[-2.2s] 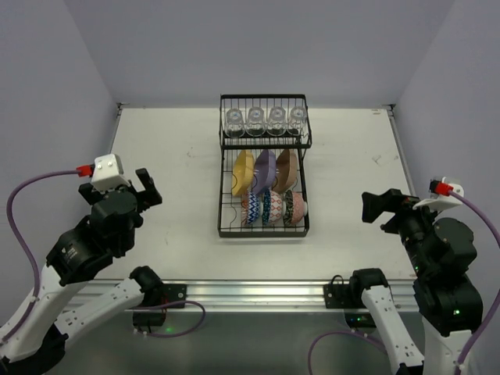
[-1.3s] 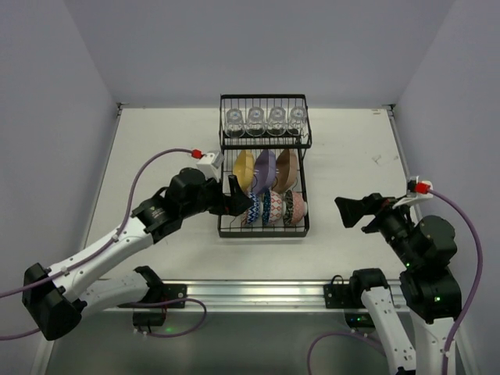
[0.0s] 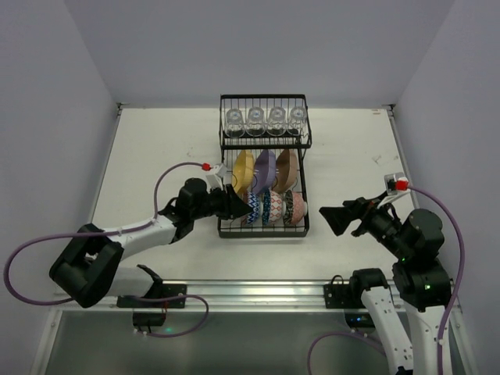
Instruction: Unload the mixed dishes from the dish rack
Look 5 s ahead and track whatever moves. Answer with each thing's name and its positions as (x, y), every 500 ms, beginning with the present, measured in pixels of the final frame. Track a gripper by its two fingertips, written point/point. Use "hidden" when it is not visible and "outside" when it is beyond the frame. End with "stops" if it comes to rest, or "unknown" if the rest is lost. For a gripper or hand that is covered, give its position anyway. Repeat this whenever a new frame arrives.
blue zigzag bowl with orange interior: (250, 208) (251, 208) (252, 208) (255, 207) (255, 200) (264, 215) (273, 239) (275, 244) (302, 222) (345, 175) (339, 158)
robot's left gripper: (247, 209)/(252, 209) (255, 209)/(255, 209) (256, 208)/(256, 208) (256, 210)/(256, 210) (258, 205)/(258, 205) (268, 232)/(268, 232) (276, 269)/(276, 269) (274, 269)/(274, 269) (259, 219)/(271, 252) (215, 178)/(244, 197) (198, 187)/(229, 201)
robot's right gripper: (322, 207)/(344, 201) (322, 208)/(344, 201) (322, 208)/(344, 201) (322, 209)/(344, 202) (324, 204)/(347, 200) (309, 194)/(331, 192) (278, 233)/(293, 225) (286, 237)/(287, 236) (319, 219)/(320, 219) (363, 183)/(364, 183) (351, 166)/(352, 166)

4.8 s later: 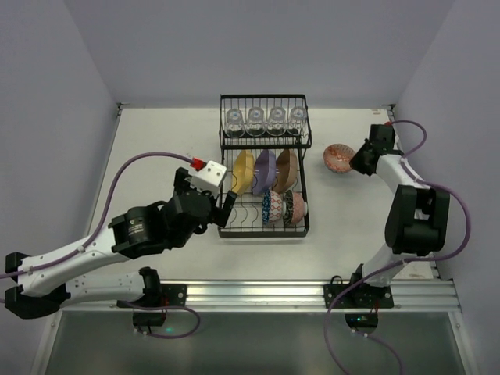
red-patterned bowl with blue interior: (273, 207) (273, 207) (273, 207) (273, 207) (273, 207) (273, 207) (274, 207) (275, 207) (276, 206) (288, 210) (268, 226)
robot's left gripper: (198, 185)/(229, 200) (206, 192)/(236, 206) (223, 199)/(252, 214) (249, 205)/(275, 211) (265, 207)/(280, 209) (274, 209)/(277, 210) (278, 209)/(278, 209) (278, 210)/(279, 210) (276, 212)/(276, 212) (294, 217)/(294, 217) (270, 250)/(270, 250)
robot's right gripper: (353, 166)/(354, 166) (351, 165)/(352, 166) (348, 159)/(357, 166) (352, 145)/(371, 158) (329, 187)/(343, 187) (321, 203)/(334, 197) (320, 207)/(332, 199) (320, 207)/(333, 200) (320, 208)/(333, 200) (325, 185)/(341, 183) (293, 204)/(312, 198)

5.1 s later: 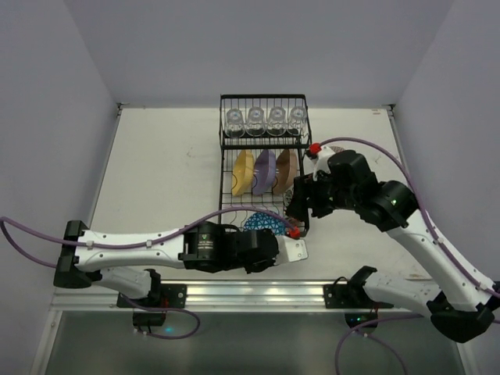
red-patterned bowl with blue interior: (265, 229) (265, 235) (276, 226) (332, 187) (338, 162) (340, 149) (336, 157) stops
robot's left gripper: (267, 252)/(267, 253) (265, 257)/(265, 258) (261, 230)/(267, 264) (209, 166)/(239, 186) (169, 169)/(202, 176) (178, 173)/(209, 181) (182, 175)/(213, 183) (211, 180)/(238, 188) (263, 202)/(285, 203) (281, 212)/(298, 211) (300, 210)/(303, 210)
robot's right gripper: (287, 211)/(305, 204) (275, 231)/(282, 226) (281, 226)/(282, 225) (355, 192)/(356, 192) (357, 153)/(358, 154) (353, 159)/(354, 160) (347, 161)/(352, 166) (344, 150)/(363, 168) (340, 164)/(358, 177) (328, 187)/(344, 193) (325, 192)/(340, 196)

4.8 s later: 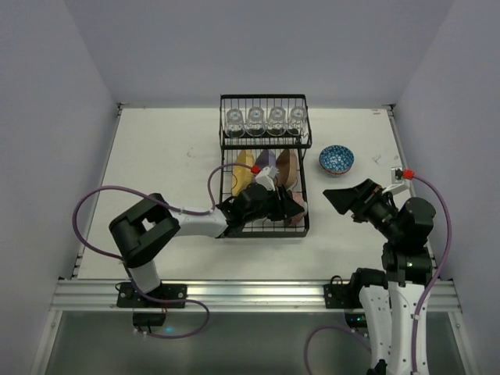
robot's left gripper: (295, 210)/(303, 209) (303, 208)/(304, 207) (303, 209)/(303, 209) (305, 212)/(305, 212) (296, 219)/(297, 219) (296, 220)/(297, 220) (296, 215)/(296, 215) (296, 214)/(297, 214) (299, 212)/(299, 212) (299, 210)/(299, 209) (299, 207)/(300, 207)

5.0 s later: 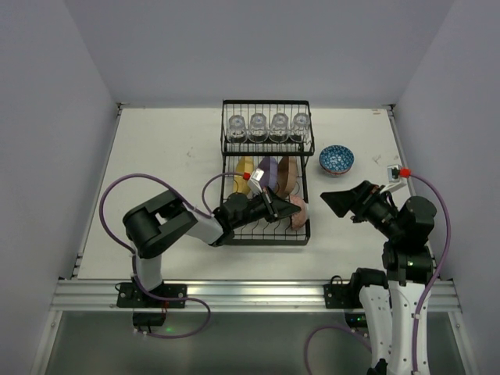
pink bowl with black floral interior: (298, 213) (302, 206) (303, 205) (310, 196) (310, 187) (282, 224) (282, 233) (305, 219) (334, 194) (347, 157) (343, 150)
robot's left gripper: (299, 207)/(300, 207) (301, 199)/(301, 199) (302, 197)/(302, 197) (304, 192)/(304, 192) (305, 198)/(306, 199) (273, 261)/(273, 262) (268, 264)/(268, 266) (265, 240)/(267, 273) (214, 162)/(241, 182) (172, 176)/(204, 186) (177, 181)/(207, 192)
robot's right gripper: (323, 193)/(338, 196) (322, 194)/(337, 196) (324, 193)/(339, 193) (334, 184)/(353, 183) (333, 183)/(353, 182) (290, 203)/(310, 199) (276, 239)/(285, 233) (287, 231)/(288, 230) (352, 202)/(353, 203) (360, 158)/(361, 158) (357, 156)/(358, 157)

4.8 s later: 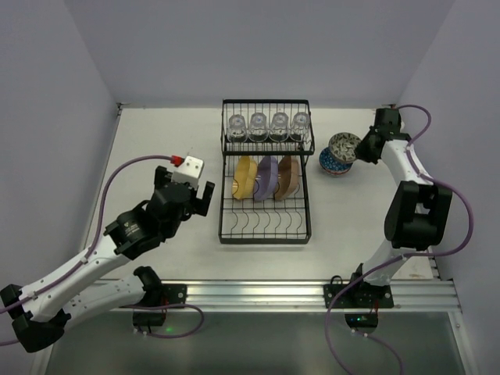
pink bowl with black floral interior: (345, 148) (341, 153) (338, 154) stops
robot's left gripper: (174, 181)/(205, 191) (178, 181)/(208, 191) (179, 181)/(209, 192) (179, 181)/(209, 192) (188, 184)/(217, 193) (228, 183)/(250, 190) (237, 175)/(253, 180) (248, 178)/(255, 181) (253, 177)/(255, 178) (253, 178)/(253, 178) (248, 177)/(248, 177)
robot's right gripper: (358, 156)/(359, 156) (354, 160)/(354, 161) (353, 159)/(354, 161) (345, 157)/(353, 162) (348, 138)/(371, 154) (330, 172)/(350, 177) (323, 198)/(339, 193) (321, 205)/(337, 198) (321, 208)/(337, 200) stops

